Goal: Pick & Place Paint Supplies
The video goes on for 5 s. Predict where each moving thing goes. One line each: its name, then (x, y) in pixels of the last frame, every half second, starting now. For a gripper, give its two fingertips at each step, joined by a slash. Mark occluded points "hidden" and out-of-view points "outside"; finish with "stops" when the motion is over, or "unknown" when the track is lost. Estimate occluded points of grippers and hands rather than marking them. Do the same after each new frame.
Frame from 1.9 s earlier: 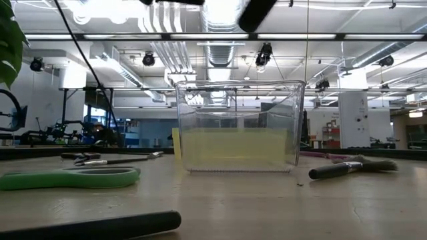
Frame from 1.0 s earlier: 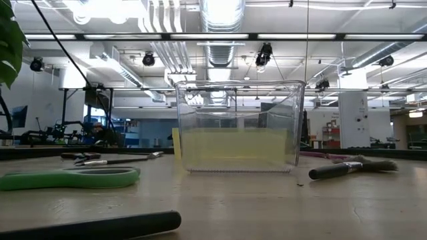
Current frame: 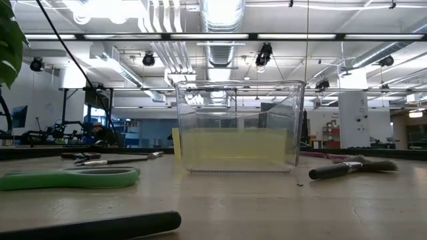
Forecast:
robot's left gripper: outside outside outside outside outside outside (201, 10)/outside (187, 38)/(187, 33) (143, 73)/(151, 74) (139, 108)/(150, 103) (140, 134)/(150, 132)

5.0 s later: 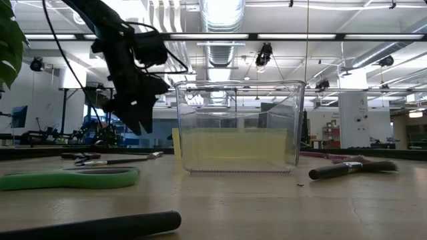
medium black-handled brush: (155, 155) (155, 155) (155, 155) (155, 155) (157, 154) (153, 142) (165, 97) (207, 67) (238, 47) (251, 99) (244, 159)
robot's left gripper: (140, 134)/(150, 132) (139, 151)/(150, 150) (144, 149)/(156, 147) (143, 152)/(156, 151) (150, 159)/(151, 159) (136, 146)/(136, 146) (157, 98)/(157, 98) (178, 82)/(178, 82) (209, 69)/(208, 69) (216, 102)/(216, 102) (218, 98)/(211, 106)

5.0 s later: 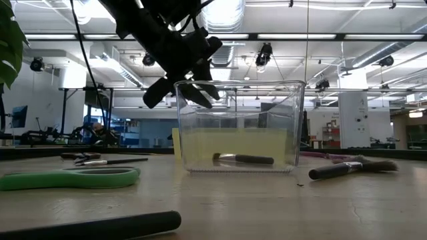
slim paintbrush with silver ferrule: (111, 162) (111, 162) (111, 162) (111, 162) (111, 162) (111, 162) (111, 162) (111, 162) (112, 162) (113, 162) (118, 153)
robot's left gripper: (218, 98)/(211, 106) (187, 65)/(185, 74) (154, 73)/(158, 69) (102, 96)/(109, 88) (84, 138)/(92, 131) (75, 156)/(85, 149) (77, 154)/(88, 147) (59, 163)/(62, 162) (81, 158)/(85, 157) (74, 171)/(78, 172) (77, 170)/(77, 170)

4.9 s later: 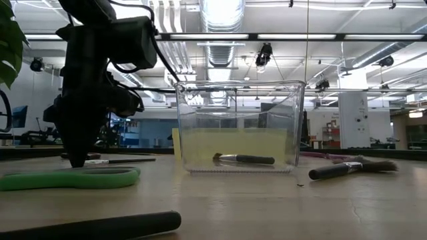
slim paintbrush with silver ferrule: (115, 161) (129, 120) (203, 73) (237, 54) (248, 73) (251, 122) (215, 156) (194, 162) stops
clear plastic bin: (240, 126) (240, 126) (240, 126) (240, 126) (240, 126) (237, 124) (229, 122) (228, 126) stops
robot's left gripper: (76, 171)/(76, 171) (103, 125)/(103, 125) (192, 51)/(192, 51) (215, 70)/(215, 70) (215, 75)/(215, 73) (201, 100)/(201, 97) (190, 100)/(190, 96) (182, 42)/(182, 39) (162, 98)/(161, 95) (176, 89)/(175, 85) (171, 98)/(171, 94)

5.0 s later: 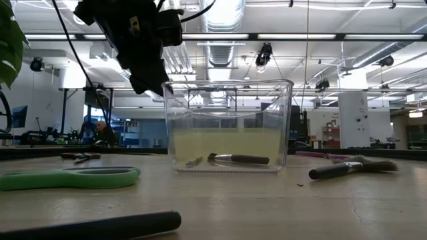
medium black-handled brush: (238, 159) (244, 159) (250, 159) (251, 159) stops
slim paintbrush with silver ferrule: (194, 162) (207, 162) (217, 162) (218, 162) stops
clear plastic bin: (228, 126) (240, 126) (251, 126) stops
robot's left gripper: (171, 98)/(171, 94) (166, 106)/(165, 104) (181, 112)/(181, 111) (192, 110)/(193, 109) (179, 112)/(180, 113) (156, 108)/(154, 110) (165, 114)/(163, 115) (162, 131)/(158, 132) (161, 145)/(157, 146) (160, 152)/(156, 153) (159, 157)/(156, 158)

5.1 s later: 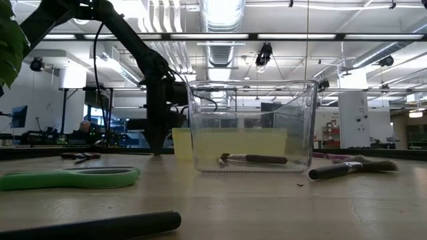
thin paintbrush with gold ferrule: (141, 154) (156, 130) (171, 107) (201, 90) (242, 77) (267, 153) (271, 157) (275, 161) stops
large black fan brush: (353, 168) (353, 168) (353, 168) (353, 168) (353, 168) (353, 168) (353, 168) (353, 168) (354, 169) (374, 170) (362, 82)
robot's left gripper: (159, 157)/(156, 158) (158, 152)/(158, 152) (172, 113)/(172, 113) (218, 17)/(218, 17) (245, 33)/(245, 33) (256, 52)/(249, 53) outside outside (161, 27)/(144, 21) (158, 36)/(141, 29) (158, 36)/(141, 29)
robot's right gripper: outside outside outside outside outside outside outside/(410, 3) (383, 96)/(363, 102) (384, 149)/(361, 151) (389, 179)/(384, 178) (426, 85)/(426, 85)

